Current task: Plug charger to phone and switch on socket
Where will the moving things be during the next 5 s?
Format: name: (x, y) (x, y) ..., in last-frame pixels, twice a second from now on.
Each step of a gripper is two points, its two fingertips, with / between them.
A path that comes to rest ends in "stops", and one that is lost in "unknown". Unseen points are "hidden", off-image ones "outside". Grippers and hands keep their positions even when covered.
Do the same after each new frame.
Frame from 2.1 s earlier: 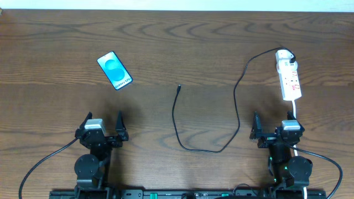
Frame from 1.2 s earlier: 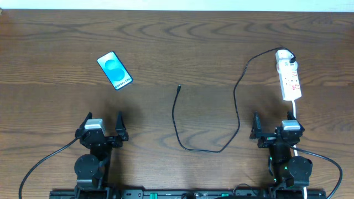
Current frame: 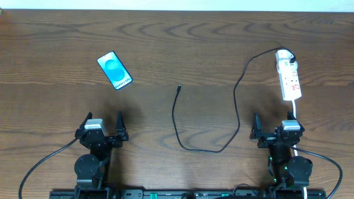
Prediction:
robot's left gripper: (89, 114)/(118, 113) (89, 114)/(118, 113) (92, 111)/(120, 112) (92, 96)/(122, 99) (103, 70)/(131, 73) (108, 60)/(134, 61) (111, 51)/(136, 50) (101, 66)/(124, 57) (103, 73)/(123, 64) stops

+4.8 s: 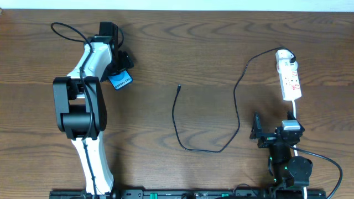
blue-screen smartphone: (115, 70) (115, 70) (114, 71) (114, 73) (118, 79) (120, 84) (121, 87) (124, 85) (136, 82) (151, 80) (161, 77)
robot's left gripper: (106, 75)/(126, 67) (104, 73)/(123, 63) (104, 74)/(122, 65) (106, 76)/(122, 68) (109, 81)/(125, 73) (112, 86)/(127, 78) (112, 89)/(128, 81) (116, 87)/(132, 76) (129, 87)/(142, 72) (147, 88)/(156, 71) (157, 86)/(165, 67)

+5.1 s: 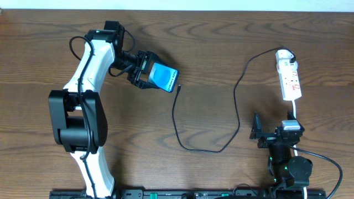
blue-screen smartphone: (163, 77) (166, 75) (169, 74) (170, 72) (172, 72) (178, 75) (177, 75) (176, 74) (174, 73) (170, 73) (166, 71)
robot's left gripper: (158, 85)/(166, 67) (162, 84)/(168, 64) (164, 84)/(170, 64) (166, 83)/(171, 62) (168, 84)/(173, 63) (174, 85)/(180, 65) (173, 84)/(179, 64) (171, 84)/(178, 64) (170, 82)/(177, 63) (165, 82)/(172, 63) (160, 79)/(168, 61)
robot's right gripper: (258, 113)/(288, 112) (258, 113)/(288, 112) (258, 113)/(288, 112) (258, 113)/(288, 112) (258, 113)/(288, 112) (258, 113)/(288, 112) (258, 113)/(288, 112) (258, 112)/(287, 113) (249, 114)/(276, 111) (243, 107)/(267, 103) (231, 85)/(251, 78)

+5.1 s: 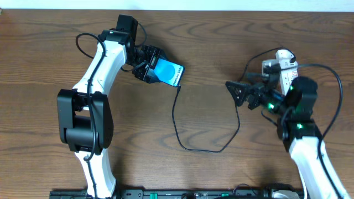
blue-screen smartphone: (165, 71) (164, 71) (163, 71) (164, 71) (164, 71) (170, 73) (173, 74) (174, 75) (176, 75) (180, 71) (187, 62)
robot's left gripper: (160, 79)/(168, 61) (158, 79)/(166, 61) (158, 78)/(166, 60) (158, 78)/(166, 60) (159, 78)/(167, 60) (167, 81)/(176, 63) (169, 81)/(178, 64) (169, 81)/(178, 64) (170, 79)/(177, 65) (170, 79)/(179, 64) (175, 69)/(186, 55)
robot's right gripper: (229, 82)/(246, 75) (216, 78)/(228, 74) (195, 74)/(205, 71) (189, 72)/(200, 72) (174, 70)/(185, 72) (171, 71)/(179, 73) (171, 74)/(176, 75) (172, 75)/(174, 76) (173, 76)/(173, 76) (181, 70)/(181, 70) (188, 62)/(188, 62)

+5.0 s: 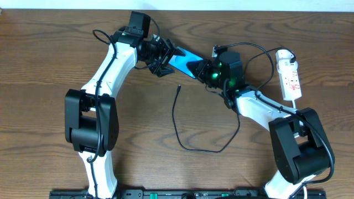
blue-screen smartphone: (187, 62) (191, 55) (194, 47) (191, 45) (187, 43) (184, 42) (177, 40) (162, 36) (153, 36) stops
robot's left gripper: (175, 69)/(185, 55) (176, 56)/(184, 42) (179, 51)/(185, 40) (180, 43)/(185, 33) (180, 39)/(183, 33) (181, 36)/(181, 35) (180, 35)/(180, 34) (165, 30)/(165, 29) (146, 29)/(146, 28) stops
robot's right gripper: (188, 63)/(188, 63) (192, 53)/(192, 53) (195, 45)/(195, 45) (190, 45)/(190, 45) (186, 43)/(185, 43) (185, 42)/(185, 42) (181, 41)/(178, 51) (183, 39)/(181, 53) (185, 60)/(191, 68) (187, 82)/(192, 85) (180, 87)/(184, 89)

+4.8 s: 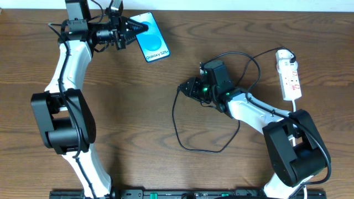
blue-screen smartphone: (150, 37) (150, 36) (150, 36) (150, 37) (150, 38) (151, 39) (155, 40) (157, 41) (161, 42) (167, 44) (170, 45)
black charging cable: (222, 106) (222, 106) (222, 106) (224, 105) (226, 104) (226, 102) (228, 106) (230, 109) (227, 107) (225, 104) (225, 104)
robot's left gripper: (148, 30)/(148, 29) (147, 29)/(147, 29) (147, 29)/(147, 28) (147, 29)/(147, 28) (147, 30)/(147, 30) (149, 31)/(149, 31) (155, 33)/(155, 33) (155, 33)/(155, 33) (157, 33)/(157, 33) (167, 37)/(167, 36) (167, 37)/(167, 36)
robot's right gripper: (179, 86)/(185, 89) (177, 92)/(181, 94) (169, 92)/(173, 96) (172, 94)/(172, 94) (183, 88)/(183, 88) (184, 80)/(184, 80) (187, 94)/(187, 94) (193, 97)/(193, 97) (180, 97)/(180, 97) (178, 94)/(178, 94) (181, 91)/(181, 91)

